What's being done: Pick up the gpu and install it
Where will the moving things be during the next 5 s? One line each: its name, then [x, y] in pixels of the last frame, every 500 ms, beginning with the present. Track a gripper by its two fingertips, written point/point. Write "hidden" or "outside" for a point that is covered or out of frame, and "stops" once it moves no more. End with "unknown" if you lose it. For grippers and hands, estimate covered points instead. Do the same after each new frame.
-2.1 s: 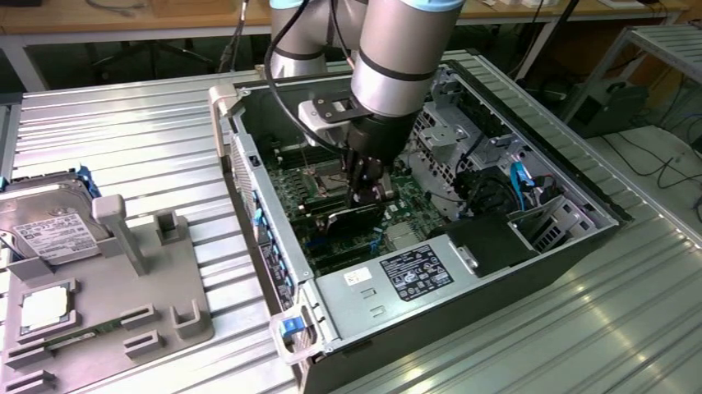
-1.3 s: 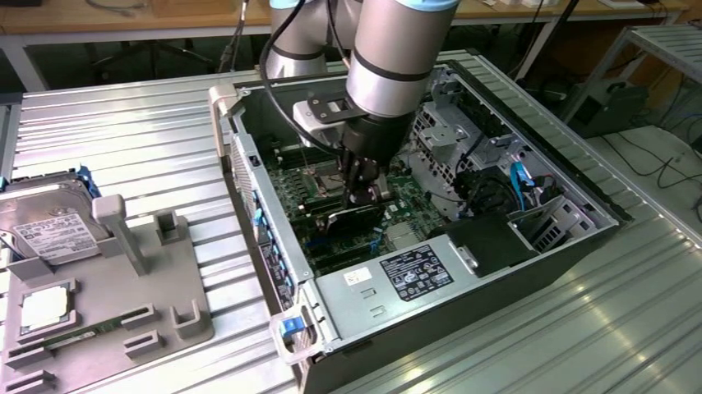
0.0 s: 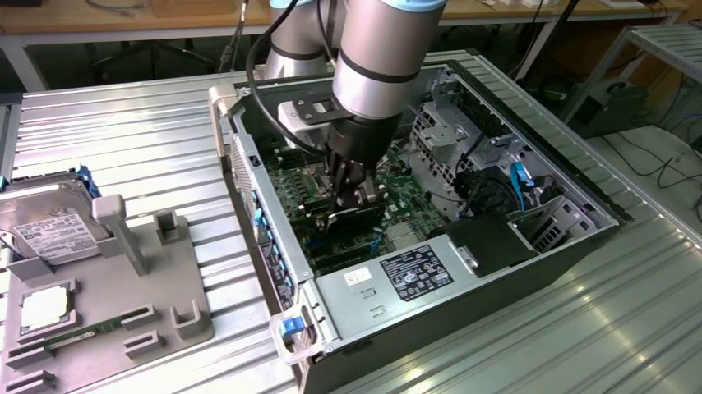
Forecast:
gripper: [338, 206]/[338, 206] [330, 208]/[330, 209] [324, 210]/[324, 210] [320, 214]/[321, 215] [319, 215]/[319, 215] [319, 207]/[320, 207] [318, 207]/[318, 207] [314, 208]/[315, 209] [311, 211]/[312, 212] [305, 214]/[305, 215] [302, 215]/[302, 216]

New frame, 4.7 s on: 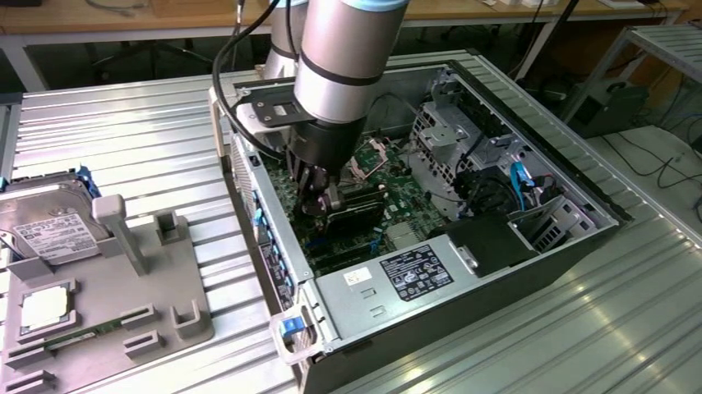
gripper: [303, 214]/[304, 215] [300, 216]/[301, 217] [299, 217]/[300, 217] [299, 219]/[299, 219] [300, 211]/[300, 212] [300, 205]/[300, 205] [298, 203]/[298, 203] [295, 203]/[295, 204] [293, 205]/[293, 206] [289, 207]/[289, 207] [286, 206]/[286, 207]

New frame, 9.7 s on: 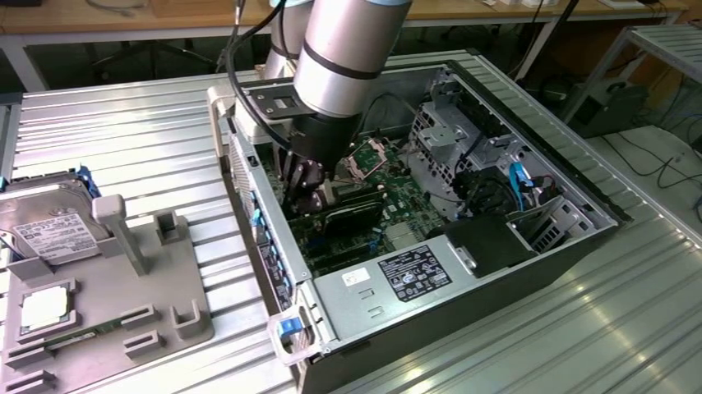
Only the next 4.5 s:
gripper: [290, 215]/[290, 215] [290, 218]/[290, 218] [289, 219]/[290, 219] [289, 220]/[289, 220] [289, 215]/[290, 215] [290, 215]/[290, 215] [293, 215]/[293, 215] [298, 214]/[298, 214] [302, 213]/[302, 213] [305, 212]/[305, 213]

